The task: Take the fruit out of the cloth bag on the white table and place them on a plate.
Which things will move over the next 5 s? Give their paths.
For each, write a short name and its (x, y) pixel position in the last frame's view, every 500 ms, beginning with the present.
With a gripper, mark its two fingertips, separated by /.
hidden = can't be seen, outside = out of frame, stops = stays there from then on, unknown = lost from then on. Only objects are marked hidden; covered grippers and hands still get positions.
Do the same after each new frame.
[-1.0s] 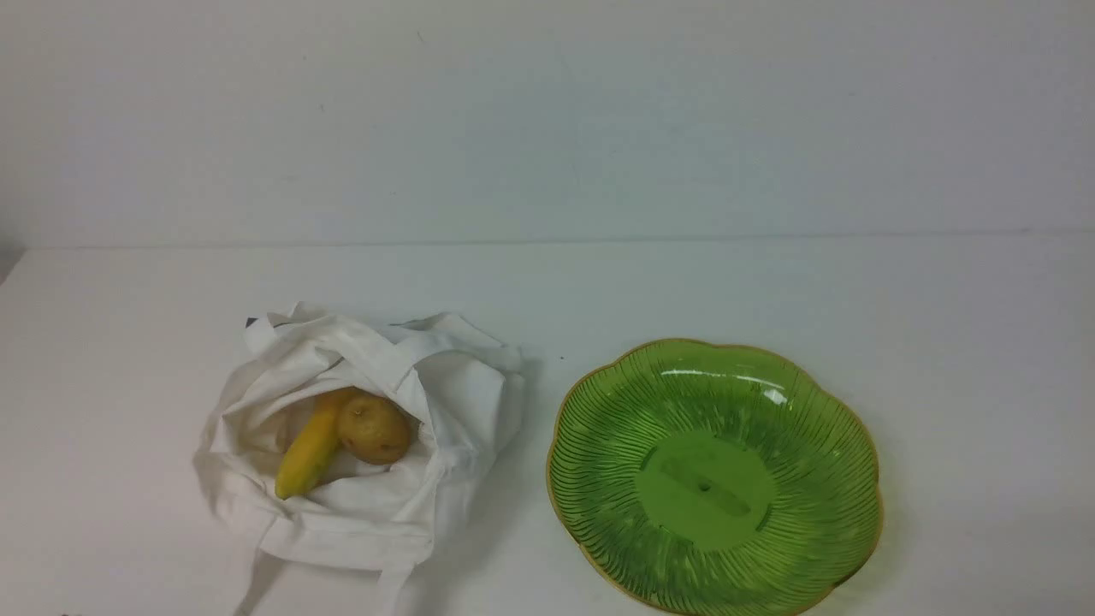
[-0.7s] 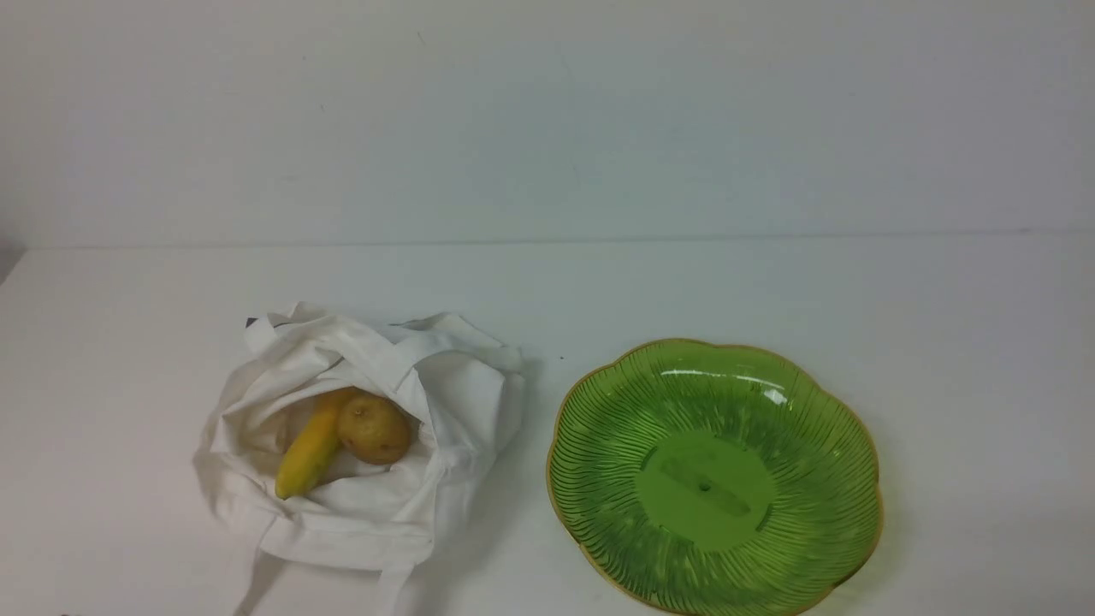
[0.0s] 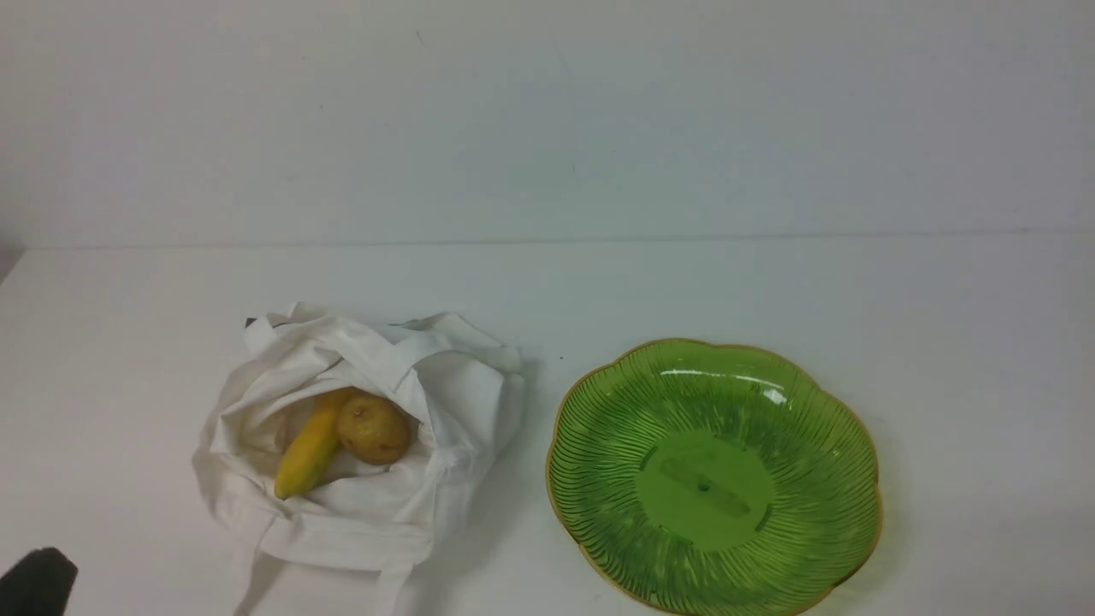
yellow banana: (320, 435) (320, 435) (320, 435) (320, 435) (322, 436) (329, 446) (327, 473) (312, 492) (283, 471) (309, 411) (379, 343)
brown kiwi: (375, 429) (375, 429) (375, 429) (375, 429) (379, 432) (400, 448) (414, 485) (411, 515) (384, 515) (365, 500) (362, 490)
white cloth bag: (358, 441) (358, 441) (358, 441) (358, 441) (358, 442) (358, 449) (360, 471) (352, 490) (324, 492) (305, 483) (301, 475)
robot's left gripper: (59, 567)/(59, 567) outside (196, 444)/(196, 444) (298, 429)/(311, 436) (296, 430)/(340, 453) (301, 468)/(329, 483) (269, 516)/(300, 531) (229, 550)/(263, 565) (224, 481)/(262, 495) (223, 432)/(263, 440) (285, 405)/(322, 406)

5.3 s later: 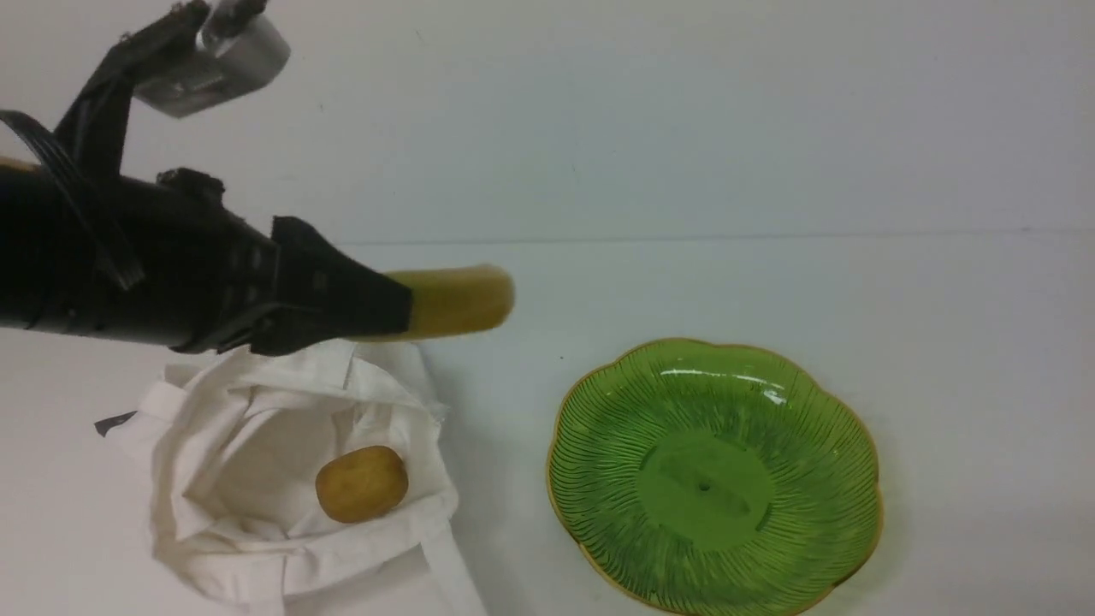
yellow banana: (421, 303) (572, 362) (723, 421) (756, 473) (755, 485) stops
robot's left gripper: (356, 312)/(391, 313) (651, 375)/(686, 392) (647, 408)/(726, 451) (528, 142)/(532, 144) (10, 180)/(10, 180) outside outside outside stops

